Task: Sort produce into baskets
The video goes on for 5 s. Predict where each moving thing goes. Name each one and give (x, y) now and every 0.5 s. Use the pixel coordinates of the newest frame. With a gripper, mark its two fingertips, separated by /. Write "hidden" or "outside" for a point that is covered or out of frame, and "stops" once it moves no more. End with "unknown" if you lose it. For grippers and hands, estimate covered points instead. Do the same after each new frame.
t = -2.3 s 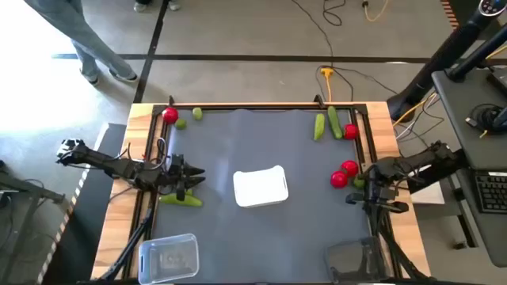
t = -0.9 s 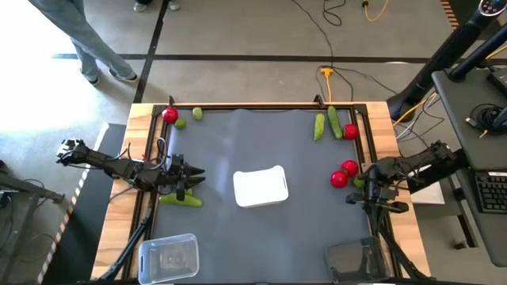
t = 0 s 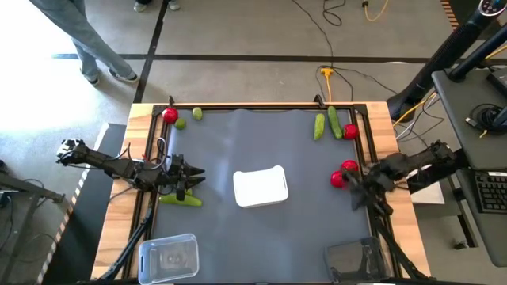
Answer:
red tomato: (339, 179) (339, 179) (339, 179) (339, 179) (339, 179) (339, 179) (339, 178) (338, 178) (323, 178) (285, 180) (266, 181)
robot's right gripper: (345, 205)/(345, 205) (319, 182)/(319, 182) (311, 170)/(311, 170) (316, 178)/(318, 171) (333, 189)/(330, 176) (342, 188)/(339, 170) (342, 189)/(336, 172) (345, 186)/(341, 172) (310, 187)/(306, 172) (261, 192)/(261, 176) (271, 190)/(272, 175)

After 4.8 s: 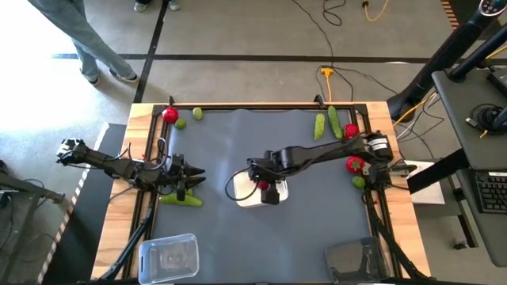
red tomato: (263, 181) (272, 180) (274, 177) (274, 177) (274, 177) (274, 177) (274, 177) (274, 177) (274, 177) (272, 178) (268, 179)
red tomato: (355, 165) (354, 165) (355, 164) (355, 164) (354, 164) (342, 163) (317, 164) (273, 177) (267, 183) (267, 187) (263, 195)
robot's right gripper: (265, 191)/(266, 176) (273, 189)/(273, 172) (292, 173)/(295, 154) (335, 169)/(348, 157) (350, 174)/(361, 161) (348, 172)/(357, 162) (303, 171)/(311, 160) (269, 194)/(275, 182) (271, 194)/(278, 182) (270, 192)/(280, 177) (275, 162)/(289, 149)

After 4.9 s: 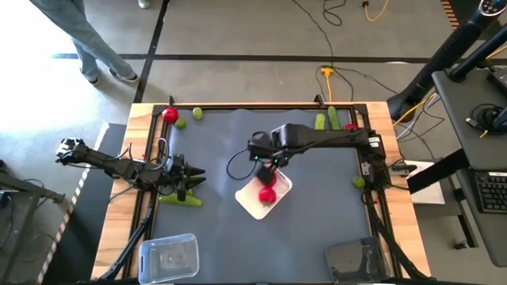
red tomato: (269, 179) (268, 179) (267, 175) (264, 167) (261, 163) (261, 163) (262, 164) (264, 167) stops
red tomato: (267, 196) (253, 193) (256, 188) (256, 182) (256, 179) (256, 181) (259, 183) (262, 185) stops
white basket: (264, 192) (264, 192) (264, 190) (264, 180) (263, 177) (263, 177) (265, 177) (269, 178) stops
robot's right gripper: (269, 170)/(282, 156) (263, 166)/(274, 152) (282, 175)/(292, 161) (266, 154)/(275, 141) (246, 173)/(253, 157) (241, 186)/(246, 169) (269, 196)/(274, 179) (275, 192)/(282, 175) (313, 139)/(323, 123) (345, 142)/(350, 126) (351, 139)/(351, 123)

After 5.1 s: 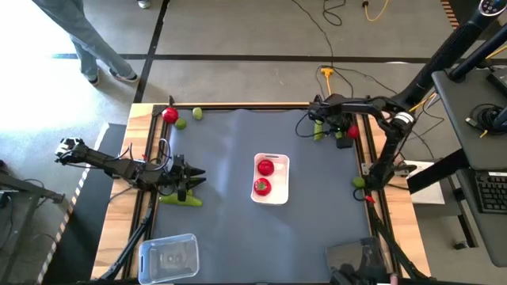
red tomato: (265, 167) (265, 167) (265, 167) (265, 167) (265, 167) (264, 166) (263, 164) (265, 158) (267, 153) stops
red tomato: (262, 187) (262, 187) (262, 187) (262, 187) (262, 187) (262, 186) (262, 183) (263, 178) (264, 173) stops
red tomato: (351, 131) (352, 129) (344, 132) (295, 153) (277, 169) (277, 170) (277, 170) (279, 166) (280, 163) hidden hidden
white basket: (270, 179) (270, 179) (270, 179) (270, 179) (270, 179) (270, 178) (270, 175) (271, 170) (273, 165) stops
robot's left gripper: (205, 173)/(206, 179) (205, 173)/(206, 179) (205, 173)/(206, 179) (205, 173)/(206, 179) (205, 173)/(206, 180) (205, 173)/(206, 180) (205, 173)/(206, 180) (205, 173)/(206, 180) (205, 173)/(206, 180) (205, 167)/(206, 173) (197, 151)/(195, 154)
robot's right gripper: (351, 139)/(350, 123) (351, 142)/(350, 127) (346, 135)/(349, 123) (289, 164)/(294, 152) (274, 176)/(279, 163) (274, 175)/(278, 159) (271, 172)/(276, 155) (273, 163)/(280, 147) (269, 158)/(277, 141) (257, 176)/(265, 159) (255, 175)/(264, 159)

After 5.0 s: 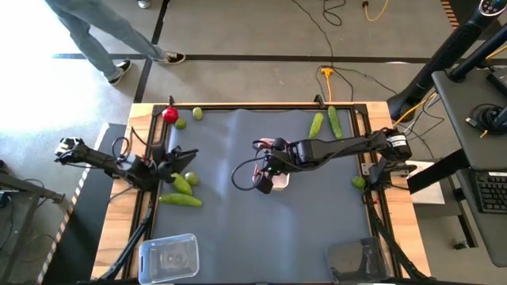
robot's left gripper: (197, 151)/(195, 154) (172, 120)/(179, 122) (160, 113)/(169, 116) (162, 114)/(172, 114) (160, 111)/(170, 112) (163, 126)/(174, 125) (161, 124)/(172, 120) (156, 128)/(170, 127) (152, 120)/(164, 120) (153, 118)/(165, 117) (161, 115)/(176, 108)
robot's right gripper: (255, 175)/(264, 159) (248, 168)/(257, 150) (251, 172)/(259, 153) (251, 174)/(260, 156) (260, 178)/(268, 160) (288, 132)/(292, 111) (288, 119)/(291, 100) (276, 119)/(278, 100) (269, 112)/(272, 94) (263, 110)/(266, 93) (264, 112)/(267, 95)

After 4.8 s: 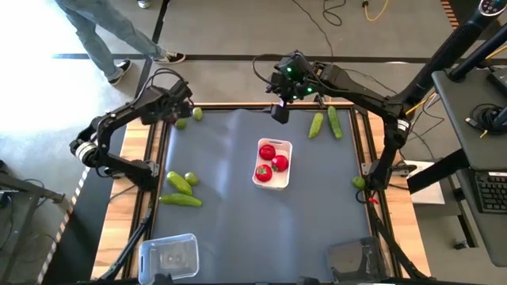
red tomato: (170, 116) (169, 115) (168, 115) (167, 115) (167, 114) (169, 115) (173, 116) (184, 117) (200, 120) (211, 122) (214, 124)
green lime: (181, 123) (181, 123) (181, 123) (188, 125) (200, 128) (202, 128) (202, 128) (202, 128) (207, 131) (211, 134) hidden
robot's left gripper: (160, 118)/(175, 115) (164, 119)/(178, 110) (167, 124)/(176, 112) (166, 124)/(175, 112) (167, 124)/(177, 114) (167, 124)/(175, 117) (179, 130)/(189, 125) (181, 124)/(192, 121) (184, 107)/(195, 107) (192, 120)/(202, 126) (207, 127)/(219, 132)
robot's right gripper: (263, 111)/(266, 94) (270, 118)/(272, 101) (272, 119)/(273, 102) (273, 117)/(275, 100) (274, 119)/(276, 102) (277, 124)/(279, 108) stops

